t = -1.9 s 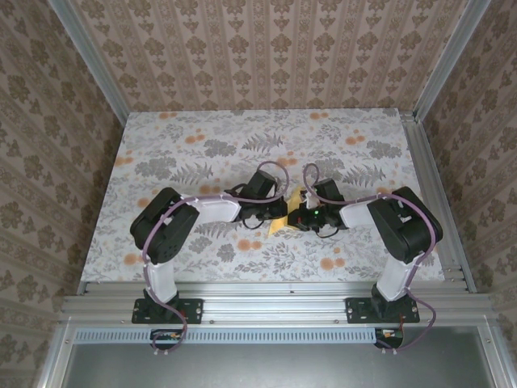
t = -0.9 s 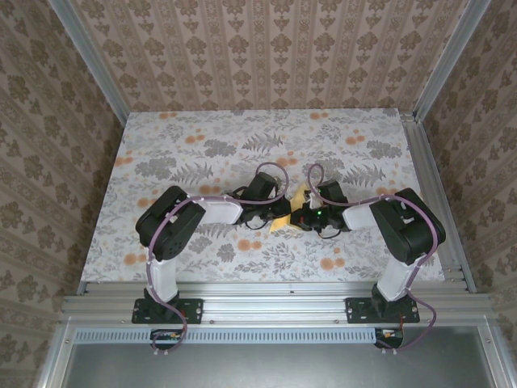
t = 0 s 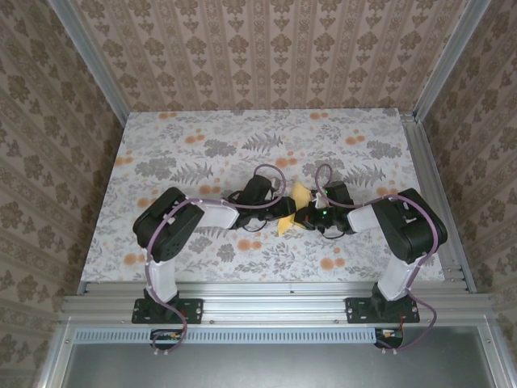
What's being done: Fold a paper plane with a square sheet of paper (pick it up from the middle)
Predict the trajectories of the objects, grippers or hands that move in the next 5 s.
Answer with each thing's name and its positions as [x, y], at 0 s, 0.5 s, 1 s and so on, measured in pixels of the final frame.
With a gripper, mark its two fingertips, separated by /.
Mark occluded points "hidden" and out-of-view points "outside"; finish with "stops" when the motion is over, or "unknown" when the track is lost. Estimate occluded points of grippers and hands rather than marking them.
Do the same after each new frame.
robot's left gripper: [286, 211]/[295, 208] [276, 214]/[286, 213] [279, 218]/[281, 218] [283, 213]/[283, 213] [276, 218]/[280, 218] [273, 219]/[280, 219] [281, 215]/[281, 215] [287, 217]/[287, 217] stops

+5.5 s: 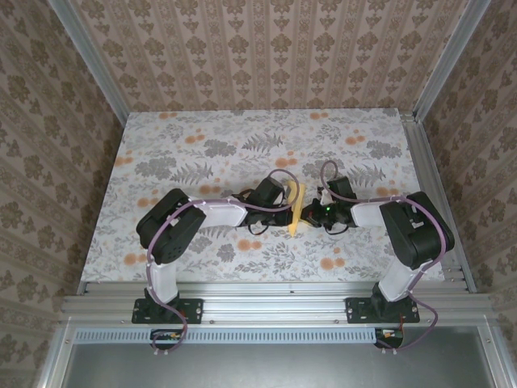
robot's right gripper: [299, 219]/[299, 219] [299, 219]/[299, 219] [299, 219]/[299, 219] [298, 218]/[298, 218] [301, 216]/[301, 216] [304, 197]/[307, 200] [297, 202]/[301, 206] [299, 206]/[299, 207] stops

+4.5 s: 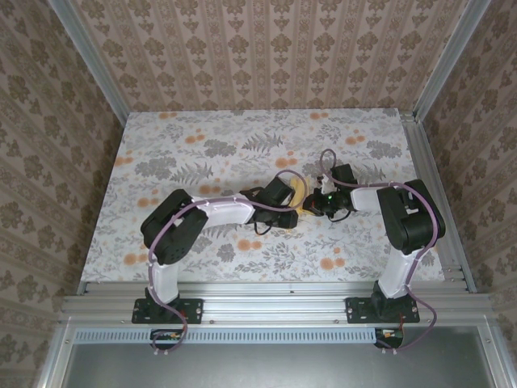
robot's left gripper: [285, 221]/[293, 222] [287, 222]/[291, 222] [285, 223]/[292, 224] [282, 228]/[287, 230] [281, 228]/[285, 229] [281, 228]/[284, 229] [282, 228]/[285, 229] [284, 215]/[289, 217] [288, 211]/[291, 212] [285, 219]/[288, 219] [286, 220]/[288, 221]

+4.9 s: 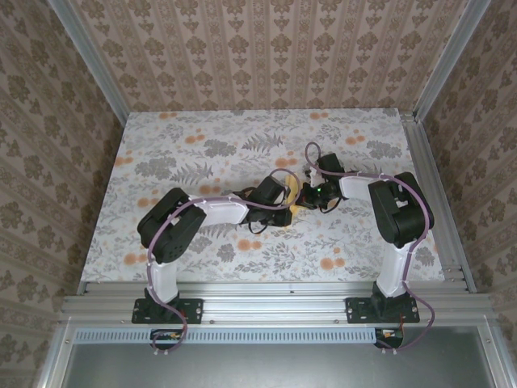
robot's left gripper: [286, 220]/[288, 220] [288, 222]/[290, 223] [287, 223]/[289, 223] [287, 223]/[289, 223] [287, 223]/[289, 223] [285, 224]/[287, 224] [284, 224]/[286, 225] [282, 225]/[284, 226] [276, 228]/[277, 229] stops
robot's right gripper: [295, 206]/[295, 206] [295, 205]/[295, 205] [302, 204]/[306, 206] [296, 199]/[297, 200] [289, 203]/[290, 203] [285, 204]/[286, 204] [281, 203]/[282, 203] [278, 203]/[279, 203] [287, 211]/[287, 211] [289, 197]/[290, 198] [281, 203]/[282, 204]

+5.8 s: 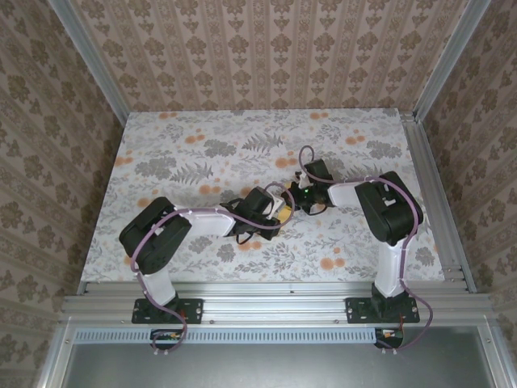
robot's left gripper: [274, 230]/[275, 230] [273, 228]/[275, 228] [273, 227]/[274, 228] [272, 228]/[274, 229] [273, 228]/[274, 229] [272, 229]/[274, 230] [273, 233]/[275, 234] [273, 245]/[274, 246] [258, 246]/[263, 248] [270, 214]/[281, 219] [277, 214]/[288, 218]
robot's right gripper: [279, 203]/[280, 203] [281, 194]/[281, 195] [289, 179]/[289, 179] [304, 179]/[304, 179] [280, 205]/[281, 205] [278, 209]/[278, 209] [279, 211]/[279, 211] [280, 208]/[281, 209] [281, 203]/[285, 206] [300, 192]/[307, 198] [303, 200]/[310, 206]

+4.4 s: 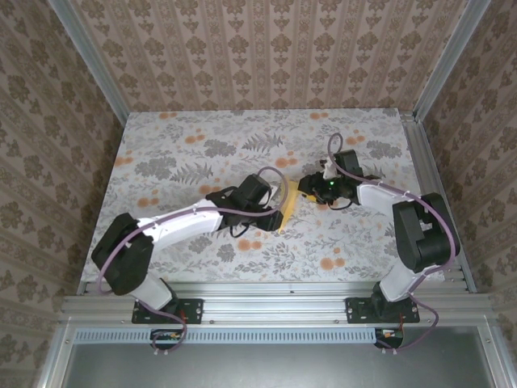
robot's left gripper: [267, 217]/[278, 221] [276, 214]/[288, 218] [278, 216]/[282, 217] [275, 219]/[275, 219] [275, 217]/[275, 217] [275, 218]/[275, 218] [276, 219]/[276, 219] [277, 219]/[277, 219] [278, 216]/[278, 216] [275, 215]/[278, 215] [261, 214]/[269, 213]
robot's right gripper: [296, 190]/[303, 195] [303, 200]/[310, 206] [301, 202]/[308, 209] [288, 206]/[295, 213] [281, 208]/[290, 216] [283, 211]/[291, 220] [282, 210]/[289, 218] [279, 209]/[285, 215] [281, 212]/[285, 215] [282, 213]/[283, 213] [291, 213]/[293, 213]

